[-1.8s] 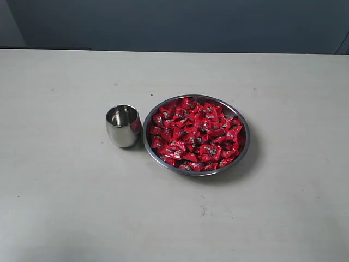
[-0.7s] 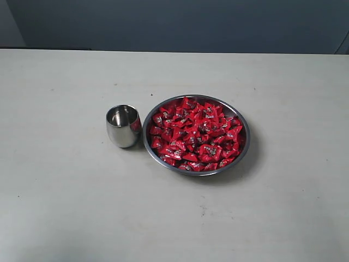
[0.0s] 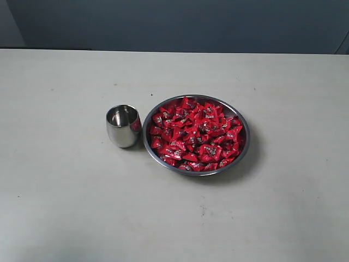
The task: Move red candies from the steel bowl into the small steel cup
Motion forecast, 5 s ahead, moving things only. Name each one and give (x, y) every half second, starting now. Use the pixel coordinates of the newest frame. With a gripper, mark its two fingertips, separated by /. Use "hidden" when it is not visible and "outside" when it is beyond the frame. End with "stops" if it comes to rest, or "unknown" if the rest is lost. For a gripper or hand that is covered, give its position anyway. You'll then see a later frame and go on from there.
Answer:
red wrapped candy: (204, 150) (204, 150) hidden hidden hidden hidden hidden hidden (119, 121) hidden hidden
robot's right gripper: outside outside (275, 135)/(275, 135) (202, 145)/(211, 142) (196, 151)/(209, 144) (200, 151)/(207, 147) (183, 120)/(190, 117) (119, 105)/(127, 103) (115, 109)/(132, 106) (169, 114)/(185, 107) (181, 138)/(196, 131)

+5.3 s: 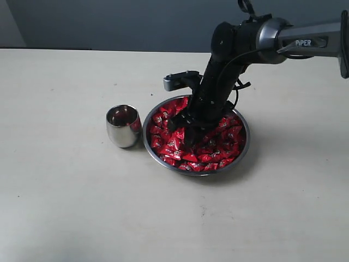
red wrapped candy: (166, 134) (166, 134) (166, 134) (165, 133) (165, 133) (162, 134) (146, 116) (131, 98) (122, 104) (125, 114) (127, 120)
robot's right gripper: (184, 147)/(190, 145) (177, 119)/(183, 117) (170, 138)/(176, 137) (171, 138)/(173, 137) (166, 129)/(168, 128) (156, 139)/(172, 133) (167, 130)/(168, 130) (132, 92)/(133, 92) (120, 114)/(121, 114) (116, 116)/(133, 110) (163, 94)/(179, 89)

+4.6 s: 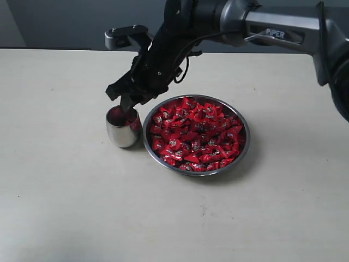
red wrapped candy: (125, 116) (128, 121) (129, 123) (129, 123) (129, 123) (129, 123) hidden hidden hidden hidden hidden
red wrapped candy: (189, 136) (189, 136) (188, 136) (180, 117) (158, 90) (129, 95) (121, 112) (122, 123) stops
red wrapped candy: (178, 133) (178, 133) (178, 133) (178, 133) (179, 133) (179, 133) (179, 133) (179, 133) (179, 133) (178, 130) (152, 119)
robot's right gripper: (119, 109)/(137, 102) (166, 101)/(182, 96) (182, 134)/(198, 127) (186, 135)/(188, 135) (159, 92)/(160, 92) (120, 93)/(121, 93) (116, 112)/(127, 110) (161, 97)/(176, 93) (173, 126)/(187, 122) (169, 139)/(182, 135) (153, 103)/(153, 103)

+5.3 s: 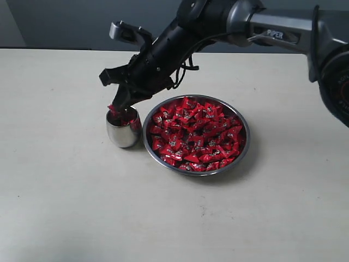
red wrapped candy: (113, 109) (121, 124) stops
red wrapped candy: (183, 121) (183, 121) (183, 121) (183, 121) (182, 123) (180, 125) (179, 125) (181, 124) (181, 125) (183, 128) (169, 95)
robot's right gripper: (113, 107)/(113, 107) (117, 100)/(130, 98) (171, 99)/(186, 93) (175, 118)/(190, 113) (176, 122)/(190, 117) (183, 120)/(189, 118) (182, 123)/(185, 121) (181, 114)/(182, 114) (176, 116)/(184, 114) (175, 130)/(191, 126) (177, 93)/(177, 93)

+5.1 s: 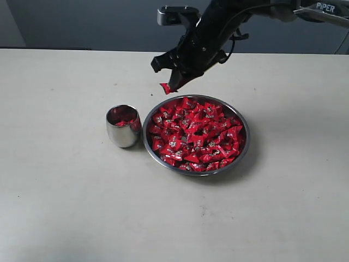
red wrapped candy: (167, 88) (114, 112) (120, 117) (124, 120) stops
red wrapped candy: (195, 127) (195, 127) (195, 128) (195, 130) (192, 125) (151, 103) (115, 112) (116, 121) stops
robot's right gripper: (167, 89)/(168, 89) (117, 111)/(119, 110) (153, 95)/(171, 87) (185, 131)/(204, 123) (195, 125)/(195, 125) (146, 83)/(146, 83) (108, 108)/(124, 105) (175, 113)/(190, 109) (185, 137)/(201, 133) (188, 149)/(201, 145) (190, 124)/(192, 124)

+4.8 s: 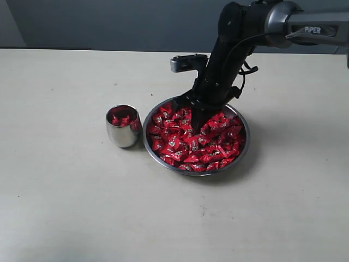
red wrapped candy: (175, 143) (174, 141) (174, 140) (175, 139) (175, 139) (175, 139) (177, 143) (146, 122) (126, 113) (126, 118) (126, 118)
robot's right gripper: (192, 129)/(192, 129) (180, 141)/(198, 136) (188, 147)/(196, 144) (176, 120)/(184, 117) (160, 134)/(169, 132) (163, 144)/(177, 140) (177, 143)/(185, 140) (156, 113)/(164, 111) (116, 113)/(125, 111) (140, 92)/(156, 89) (183, 125)/(201, 117)

